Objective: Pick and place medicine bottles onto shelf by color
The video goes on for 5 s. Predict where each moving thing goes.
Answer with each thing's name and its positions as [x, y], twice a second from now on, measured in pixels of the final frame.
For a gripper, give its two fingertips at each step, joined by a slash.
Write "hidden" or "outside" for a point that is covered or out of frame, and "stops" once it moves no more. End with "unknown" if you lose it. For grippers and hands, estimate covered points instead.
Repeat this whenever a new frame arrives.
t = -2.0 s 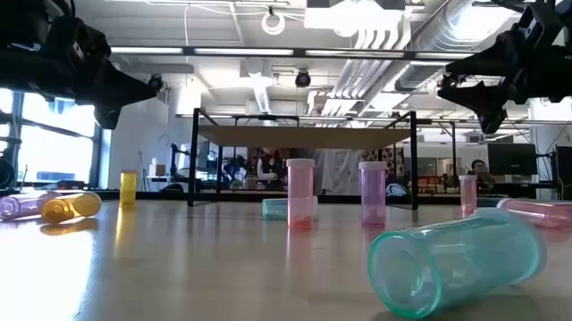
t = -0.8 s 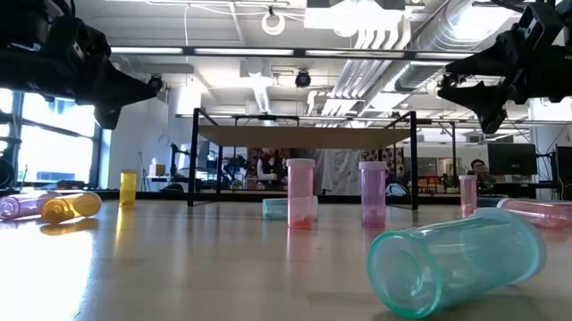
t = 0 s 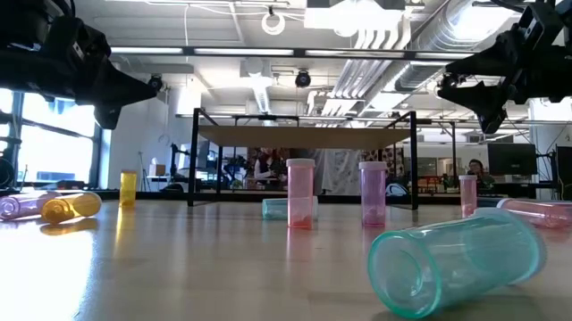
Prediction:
robot's left gripper: [158, 94]/[158, 94] [158, 94]/[158, 94] [158, 94]/[158, 94] [157, 93]/[157, 93] [158, 96]/[157, 92] [162, 77]/[157, 57] [179, 25]/[171, 1] [229, 36]/[227, 9] [269, 65]/[270, 40] [304, 108]/[311, 89] [313, 149]/[322, 138]

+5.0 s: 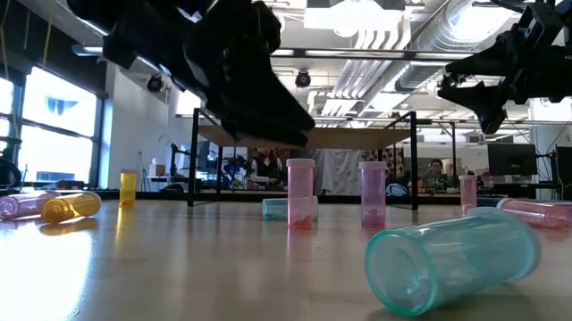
pink medicine bottle: [300, 193] [300, 193] [300, 193] [297, 164] [291, 116] [285, 67] [254, 85] [242, 109] [241, 121] stops
robot's left gripper: [313, 149]/[322, 138] [315, 172]/[325, 167] [316, 171]/[322, 169] [317, 171]/[322, 169] [325, 85]/[332, 76] [283, 57]/[289, 51] [246, 74]/[252, 72] [241, 106]/[248, 105] [236, 111]/[243, 110] stops

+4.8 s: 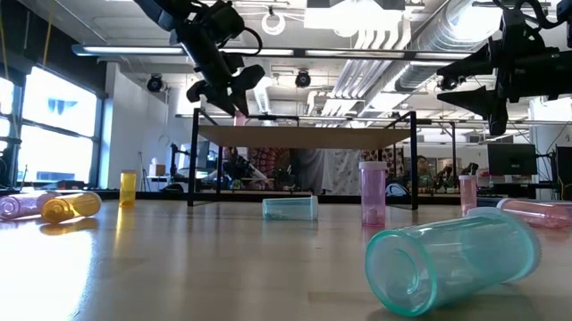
robot's left gripper: [235, 114]/[242, 113] [231, 116]/[244, 114] [235, 112]/[250, 109] [235, 77]/[248, 71] [258, 37]/[269, 22] [269, 16]/outside [251, 2]/outside [232, 13]/outside [223, 22]/outside [221, 25]/outside [219, 28]/outside
robot's right gripper: [436, 75]/[436, 97] [436, 75]/[436, 97] [436, 75]/[436, 97] [441, 44]/[438, 67] [443, 9]/[439, 33] [443, 16]/[433, 43] [428, 41]/[410, 70] [408, 90]/[387, 112] [388, 148]/[368, 163] [380, 179]/[364, 189] [375, 180]/[367, 186]

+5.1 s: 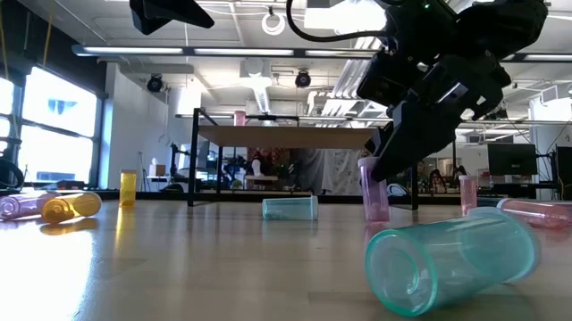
purple medicine bottle: [374, 190] [311, 126] [291, 86] [285, 66] [291, 84] [283, 111] [281, 121] stops
robot's left gripper: [219, 28]/outside [218, 44]/[226, 25] [207, 31]/[215, 17] [208, 40]/[215, 31] [207, 41]/[216, 32] [207, 41]/[216, 32] [207, 42]/[216, 32] [207, 41]/[216, 32] [207, 42]/[216, 32] [205, 45]/[212, 36] [198, 49]/[200, 34]
robot's right gripper: [374, 178]/[367, 184] [306, 107]/[304, 115] [272, 59]/[274, 66] [290, 47]/[294, 50] [286, 82]/[289, 85] [277, 110]/[280, 112] [276, 119]/[278, 120] [277, 120]/[280, 121] [277, 121]/[281, 122] [279, 116]/[284, 118] [292, 87]/[297, 91]

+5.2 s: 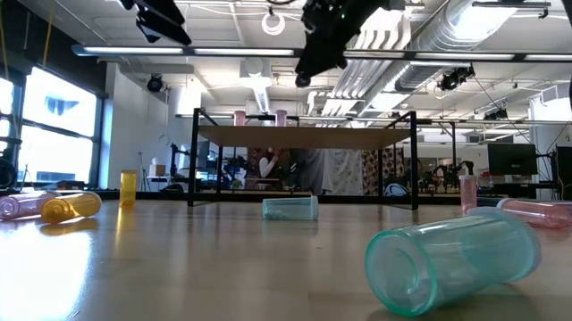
robot's left gripper: [190, 43]/[184, 25] [147, 16]/outside [51, 39]/outside outside outside outside outside outside outside outside outside
robot's right gripper: [297, 69]/[302, 76] [302, 21]/[307, 32] [310, 8]/[314, 22] stops

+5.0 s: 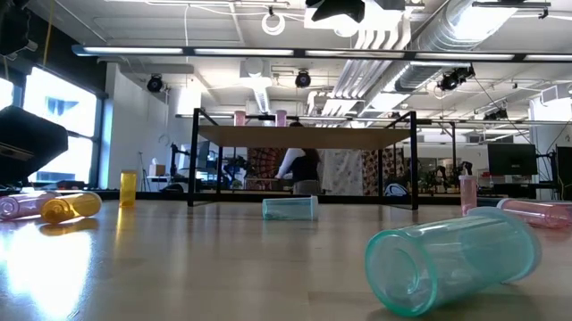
teal medicine bottle: hidden hidden hidden hidden hidden hidden hidden [113, 75] [193, 66] [274, 57] [323, 52]
robot's left gripper: outside outside outside outside outside outside outside [220, 121]/[212, 103] [320, 88]/[323, 77] [337, 64]/[340, 57] [336, 49]/[340, 44]
robot's right gripper: [309, 6]/[313, 20] [309, 6]/[313, 20] [309, 6]/[313, 21] [309, 6]/[313, 21] [309, 6]/[313, 21] [309, 6]/[313, 21] [311, 0]/[315, 16] outside outside/[328, 3] outside outside/[323, 5]

